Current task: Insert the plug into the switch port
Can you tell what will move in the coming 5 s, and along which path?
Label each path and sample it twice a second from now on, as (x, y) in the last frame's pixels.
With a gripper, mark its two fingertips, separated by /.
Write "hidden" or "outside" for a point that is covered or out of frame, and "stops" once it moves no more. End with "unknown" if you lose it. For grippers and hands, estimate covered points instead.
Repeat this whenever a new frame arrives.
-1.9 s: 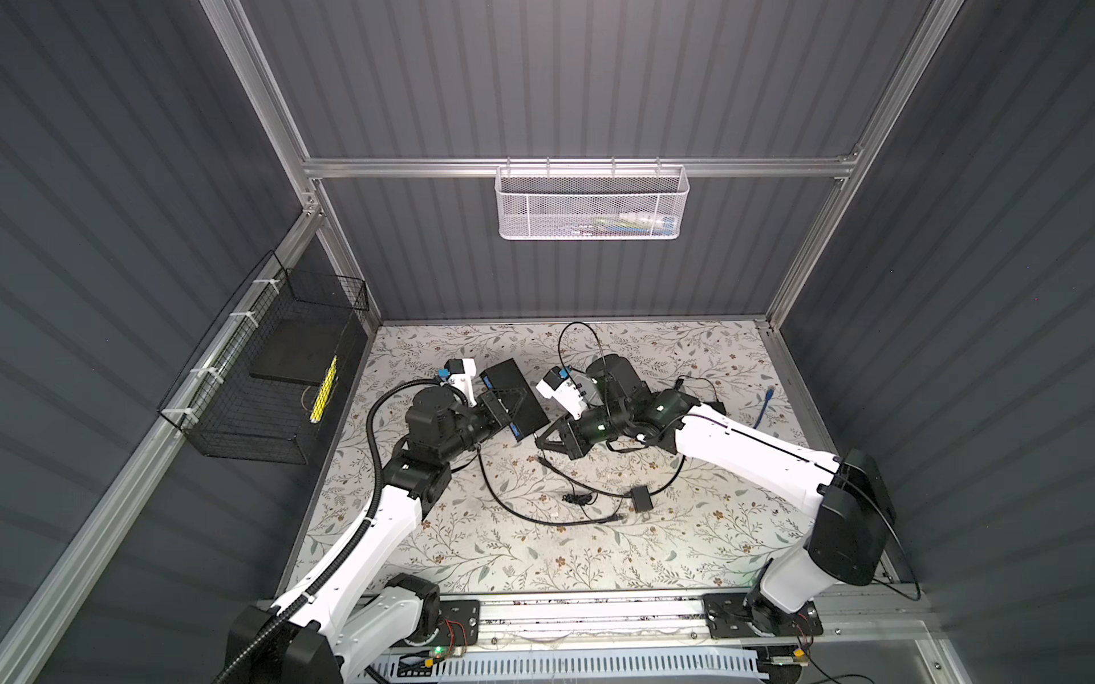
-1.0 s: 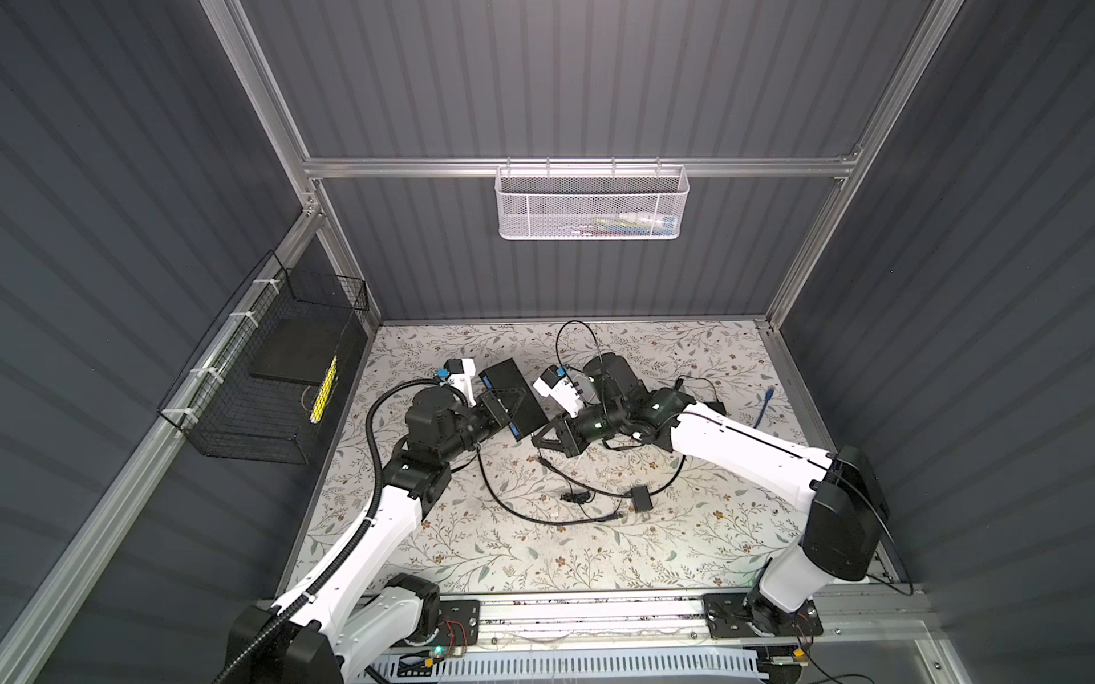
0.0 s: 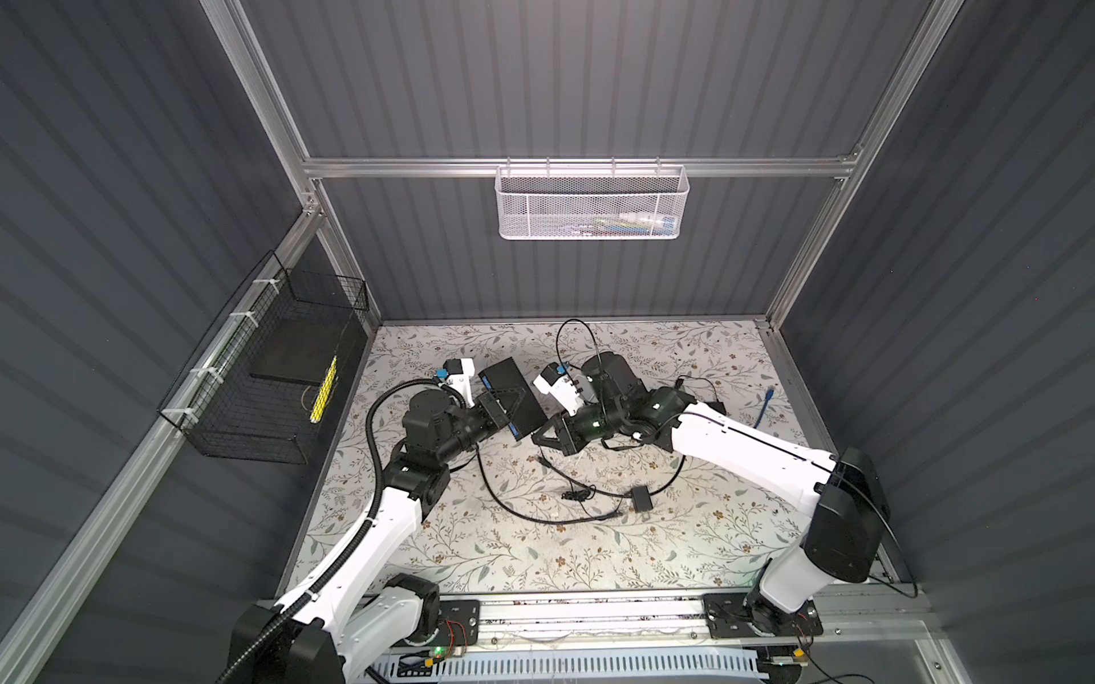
black network switch: (513, 398) (513, 396) (512, 391) (512, 390) (513, 392) (513, 398) (514, 413) (516, 429) stops
robot's left gripper: (521, 396)/(526, 392) (522, 394)/(527, 390) (519, 389)/(524, 385) (520, 389)/(525, 385) (517, 390)/(523, 386) (520, 405)/(526, 399) (515, 415)/(521, 409) (517, 426)/(522, 420) (520, 435)/(525, 428) (520, 440)/(529, 427) (503, 444)/(525, 423)
robot's right gripper: (534, 438)/(536, 437) (533, 435)/(535, 434) (532, 427)/(534, 426) (532, 425)/(534, 423) (531, 426)/(533, 425) (545, 410)/(557, 401) (568, 439)/(588, 428) (584, 468)/(609, 456) (565, 459)/(591, 444) (551, 456)/(577, 440) (543, 456)/(570, 439)

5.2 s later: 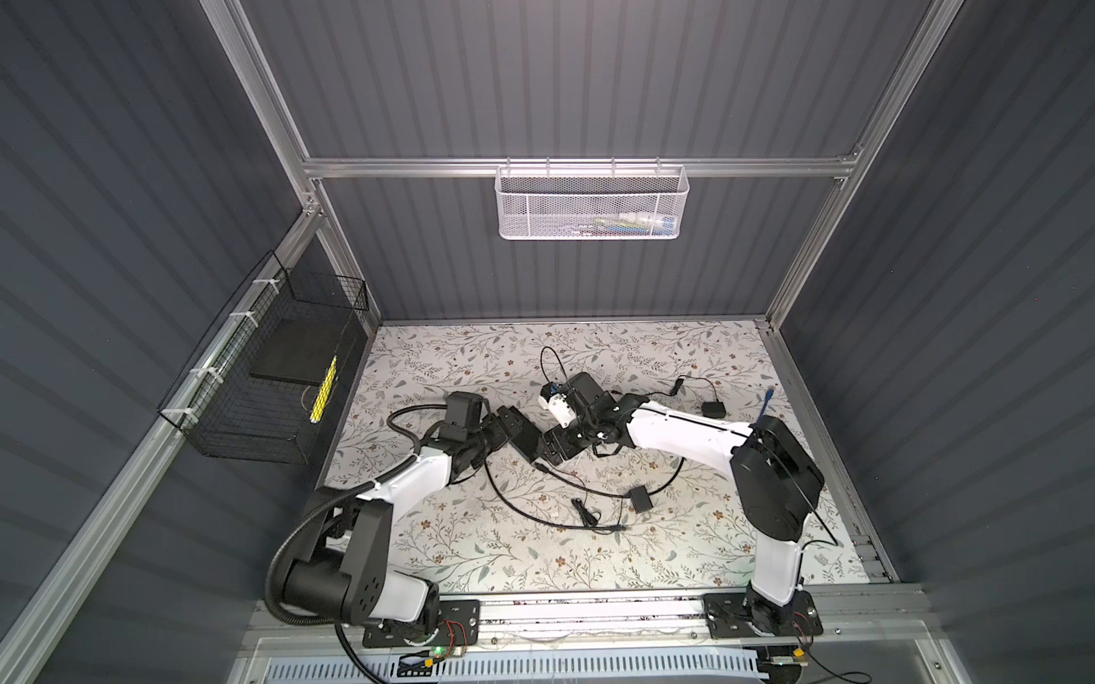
black network switch: (520, 433) (520, 434) (520, 437) (519, 439) (517, 439) (530, 419) (546, 422) (543, 436) (528, 448) stops
robot's left gripper: (490, 445)/(518, 420) (436, 442)/(474, 419) (427, 457)/(467, 433) (428, 462)/(469, 439) (432, 464)/(474, 443) (455, 456)/(491, 437) (477, 443)/(508, 428) (496, 438)/(520, 424) (505, 443)/(524, 431) (511, 446)/(526, 436) (511, 449)/(526, 440)
robot's right gripper: (539, 453)/(566, 436) (525, 449)/(549, 425) (519, 455)/(541, 428) (521, 457)/(539, 430) (522, 455)/(535, 431) (535, 437)/(548, 411) (560, 444)/(569, 413) (557, 461)/(563, 427) (543, 467)/(546, 432) (535, 464)/(537, 428) (536, 469)/(537, 433)

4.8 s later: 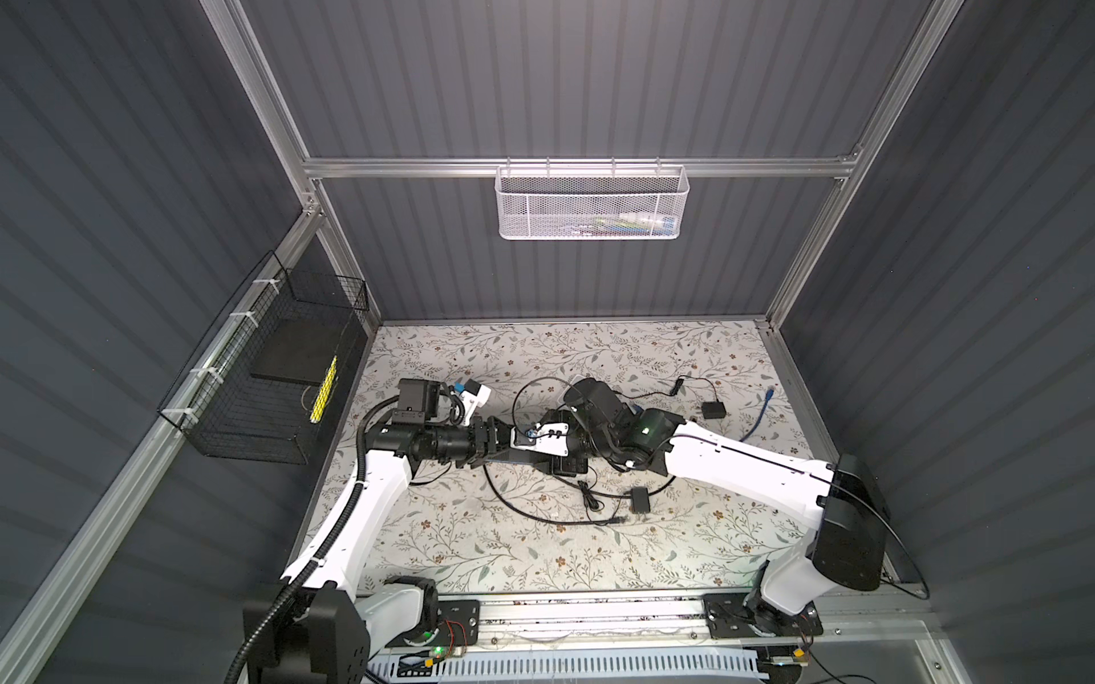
black network switch: (524, 445) (522, 446) (522, 445) (518, 442) (517, 441) (517, 441) (514, 438) (512, 415) (502, 374) (487, 371) (475, 371)
black ethernet cable: (525, 515) (525, 515) (525, 515) (525, 515) (525, 515) (525, 515) (525, 515) (522, 508) (509, 485) (513, 493) (505, 506)
robot's left gripper: (511, 449)/(526, 439) (511, 445)/(526, 436) (512, 443)/(526, 435) (513, 442)/(524, 435) (513, 443)/(522, 438) (515, 443)/(521, 440) (515, 441)/(521, 438) (508, 421)/(515, 415) (500, 373)/(506, 366) (485, 371)/(491, 364) (468, 371)/(474, 364)
robot's right gripper: (535, 465)/(536, 430) (539, 470)/(540, 434) (535, 466)/(536, 430) (531, 464)/(531, 428) (530, 460)/(529, 425) (531, 461)/(531, 425) (539, 460)/(545, 421) (580, 456)/(601, 420) (560, 478)/(581, 454) (491, 464)/(513, 439) (455, 460)/(478, 440)

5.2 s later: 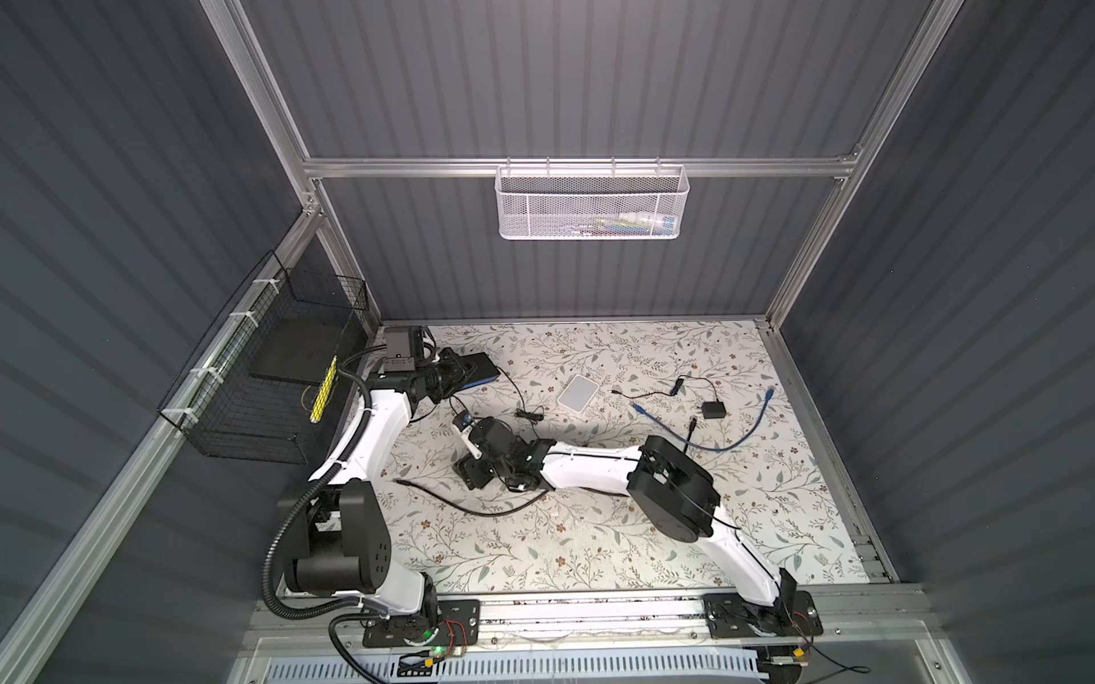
black network switch: (471, 373) (471, 364) (472, 373) (472, 373) (472, 369) (474, 357) (474, 369) (476, 388) (477, 395) stops
black ethernet cable: (498, 513) (498, 515) (498, 515) (498, 514) (500, 511) (527, 499) (597, 465) (613, 498) (604, 525) (606, 540) (613, 539)
robot's left gripper: (467, 373)/(474, 365) (466, 365)/(472, 358) (467, 376)/(473, 368) (467, 375)/(473, 368) (467, 370)/(473, 363) (468, 359)/(472, 351) (468, 370)/(473, 362) (470, 391)/(475, 383) (472, 398)/(476, 390) (471, 396)/(476, 389) (471, 405)/(476, 398)
robot's right gripper: (452, 471)/(475, 451) (472, 504)/(492, 477) (460, 529)/(473, 497) (454, 524)/(462, 503) (477, 511)/(478, 507) (516, 501)/(517, 497) (583, 463)/(584, 459) (591, 493)/(593, 490) (582, 524)/(584, 518) (570, 535)/(580, 509) (529, 509)/(538, 482)

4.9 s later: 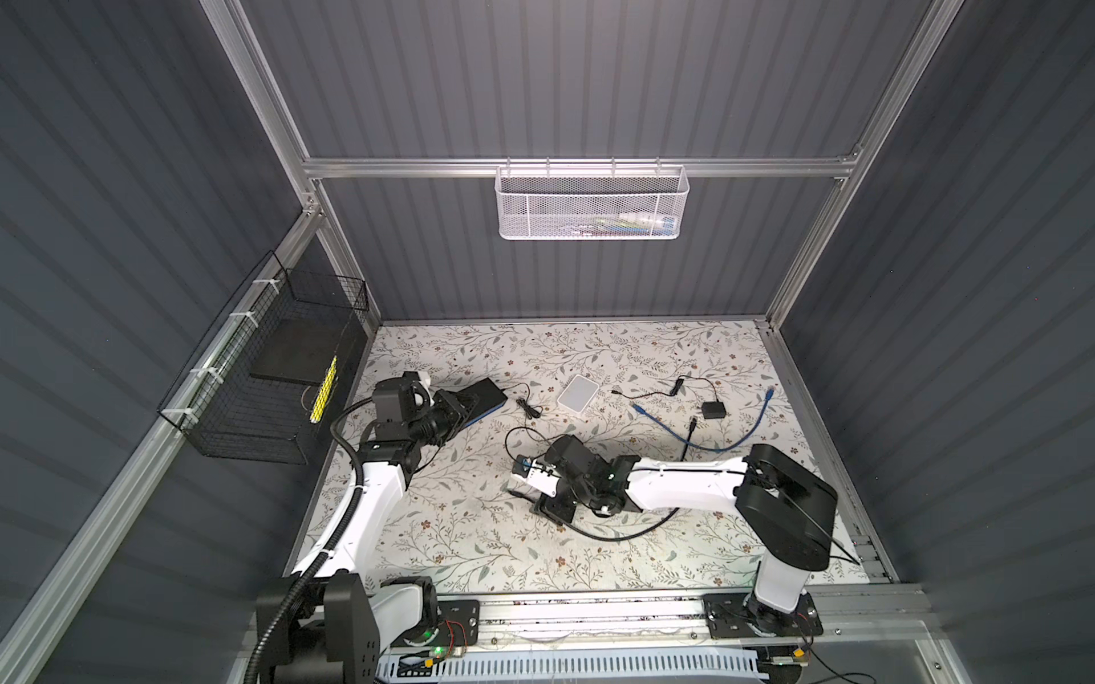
black ethernet cable: (613, 539) (613, 539) (613, 538) (617, 533) (620, 528) (620, 525) (620, 524) (621, 520) (621, 510) stops
robot's right gripper: (532, 511)/(541, 484) (519, 502)/(527, 476) (517, 500)/(523, 480) (518, 497)/(521, 486) (523, 483)/(525, 479) (525, 469)/(527, 465) (528, 461)/(529, 457) (534, 448)/(535, 445) (539, 441)/(541, 437) stops

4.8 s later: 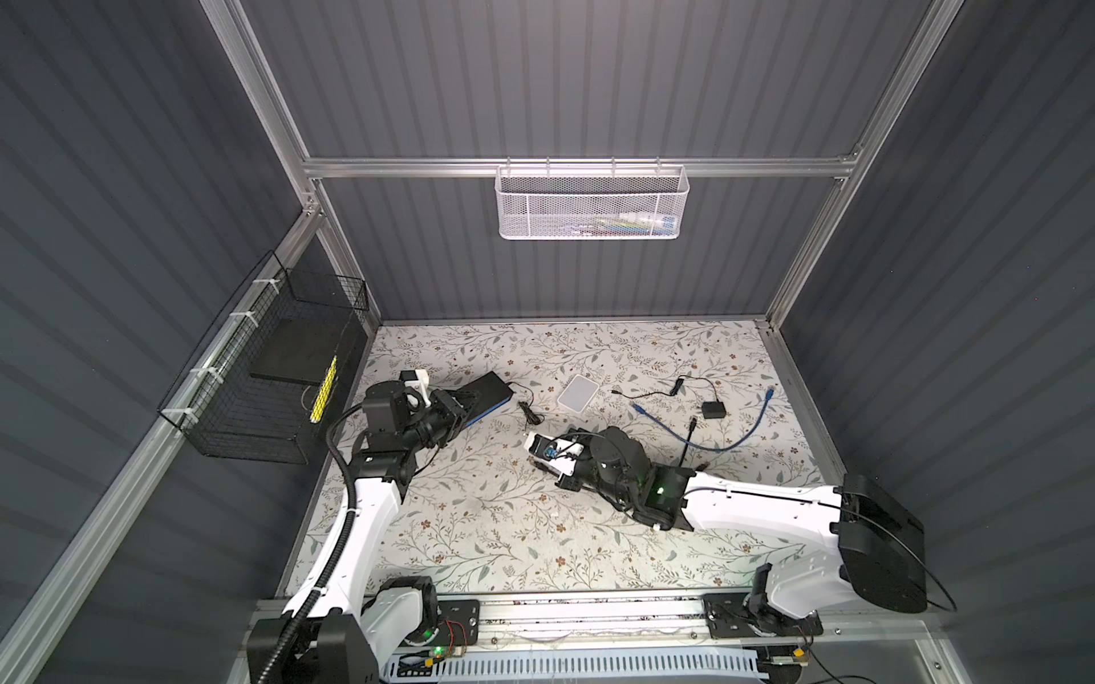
black network switch: (481, 398) (481, 398) (479, 405) (478, 411) (476, 411) (475, 409) (474, 409) (473, 411) (472, 417) stops
robot's left gripper: (474, 401)/(478, 394) (474, 401)/(478, 393) (472, 408)/(476, 400) (471, 416)/(475, 408) (470, 412)/(474, 404) (470, 411)/(474, 403) (467, 413)/(472, 405) (467, 416)/(472, 408) stops
robot's right gripper: (538, 443)/(540, 438) (533, 442)/(535, 438) (526, 458)/(527, 453) (523, 483)/(524, 476) (522, 504)/(531, 479) (541, 465)/(555, 449) (532, 487)/(543, 481) (520, 477)/(530, 473) stops

